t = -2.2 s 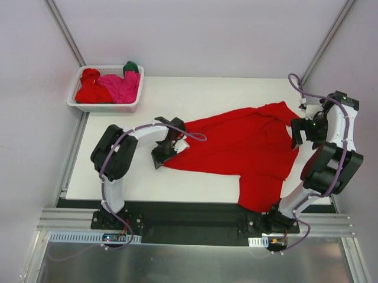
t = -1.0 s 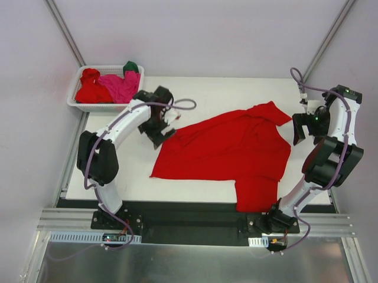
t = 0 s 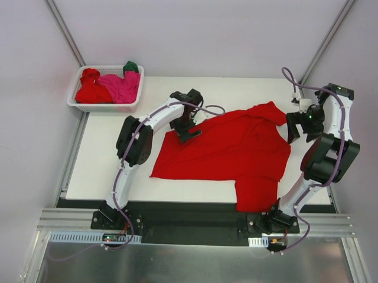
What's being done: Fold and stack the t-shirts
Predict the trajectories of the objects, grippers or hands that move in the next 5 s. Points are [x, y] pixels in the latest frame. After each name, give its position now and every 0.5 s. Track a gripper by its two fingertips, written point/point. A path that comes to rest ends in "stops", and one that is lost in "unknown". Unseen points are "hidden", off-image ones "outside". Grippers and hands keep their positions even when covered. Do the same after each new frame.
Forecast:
red t-shirt: [235, 150] [235, 150] [235, 150] [232, 150] [223, 147] [222, 147] [222, 147] [222, 147] [222, 147] [224, 147] [228, 146]
robot's left gripper: [172, 128]/[181, 144] [173, 125]/[181, 141] [176, 130]/[180, 138] [176, 133]/[176, 133] [163, 127]/[164, 127] [155, 112]/[165, 128] [142, 107]/[155, 125] [136, 114]/[149, 132] stops
robot's right gripper: [289, 143]/[306, 141] [288, 143]/[305, 141] [287, 144]/[304, 142] [286, 145]/[302, 144] [285, 147]/[301, 145] [287, 133]/[304, 129] [265, 152]/[277, 150] [271, 143]/[285, 137] [270, 142]/[284, 137] [276, 142]/[279, 141] [279, 136]/[279, 136]

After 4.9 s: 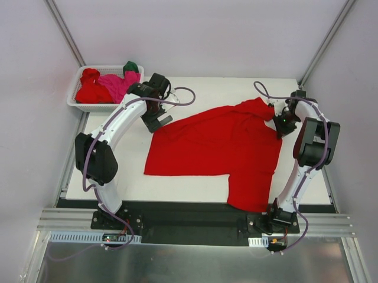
robot's left gripper: [139, 112]/[151, 130] [140, 112]/[152, 130] [140, 111]/[152, 130] [153, 110]/[164, 127] [162, 118]/[172, 134] [169, 125]/[178, 142] [174, 134]/[183, 148] [173, 134]/[183, 148] [173, 136]/[181, 148] [175, 137]/[180, 144] [175, 139]/[178, 144]
robot's right gripper: [278, 138]/[278, 138] [279, 125]/[279, 125] [273, 135]/[284, 128] [273, 130]/[285, 123] [270, 131]/[282, 125] [269, 133]/[280, 128] [269, 135]/[281, 129] [269, 137]/[280, 132] [268, 139]/[280, 134] [268, 140]/[280, 135] [268, 142]/[279, 137]

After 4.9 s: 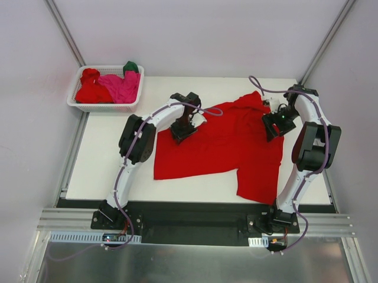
robot's left gripper: [175, 140]/[179, 144] [174, 138]/[177, 143] [174, 139]/[175, 140] [175, 137]/[176, 137] [174, 116]/[174, 117] [165, 111]/[165, 112] [164, 114]/[164, 114] [160, 106]/[168, 123] [161, 98]/[170, 115] [159, 110]/[167, 127] [163, 104]/[171, 117]

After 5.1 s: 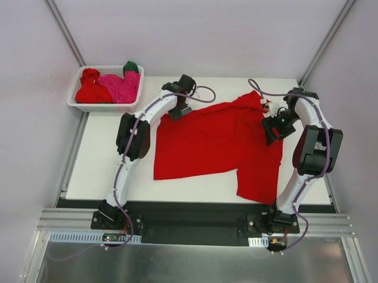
robot's left gripper: [164, 105]/[171, 118] [167, 118]/[172, 125] [165, 118]/[169, 124] [166, 121]/[167, 123] [166, 115]/[167, 116] [164, 108]/[165, 109] [163, 107]/[165, 110] [155, 95]/[164, 111] [158, 102]/[161, 106] [158, 106]/[162, 113] [160, 108]/[162, 112]

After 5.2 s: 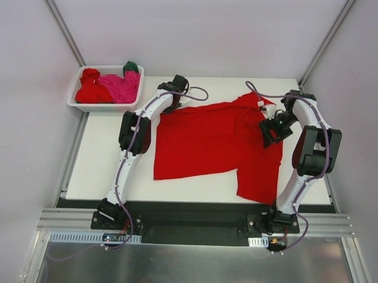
robot's left gripper: [161, 110]/[161, 111] [162, 102]/[162, 103] [161, 92]/[161, 93] [162, 87]/[162, 87] [161, 79]/[161, 79] [153, 73]/[154, 90] [162, 87]/[170, 106] [166, 113]/[175, 127] [165, 107]/[174, 120] [162, 100]/[169, 114] [162, 98]/[169, 113]
robot's right gripper: [265, 148]/[276, 142] [264, 148]/[275, 142] [264, 148]/[275, 142] [265, 148]/[276, 143] [265, 149]/[276, 143] [265, 149]/[277, 143] [266, 148]/[277, 142] [266, 149]/[277, 144] [269, 128]/[282, 120] [253, 124]/[263, 113] [260, 114]/[268, 100]

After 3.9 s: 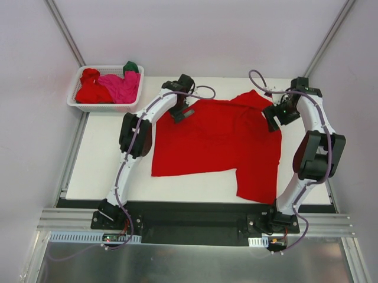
red t-shirt: [223, 138] [223, 138] [223, 138] [223, 138] [223, 138] [223, 138] [221, 136] [219, 132] [215, 128] stops
robot's left gripper: [165, 108]/[174, 122] [162, 100]/[169, 115] [162, 98]/[169, 113] [163, 100]/[169, 115] [163, 106]/[170, 121] [163, 106]/[170, 120] [162, 103]/[168, 118] [161, 97]/[166, 112] [160, 90]/[164, 106] [158, 90]/[162, 107] [141, 97]/[152, 114]
robot's right gripper: [270, 131]/[283, 123] [255, 124]/[265, 114] [259, 114]/[268, 100] [258, 121]/[266, 108] [255, 124]/[262, 110] [253, 126]/[260, 112] [254, 124]/[261, 110] [257, 119]/[263, 105] [253, 120]/[259, 105] [252, 120]/[259, 106] [254, 119]/[265, 104]

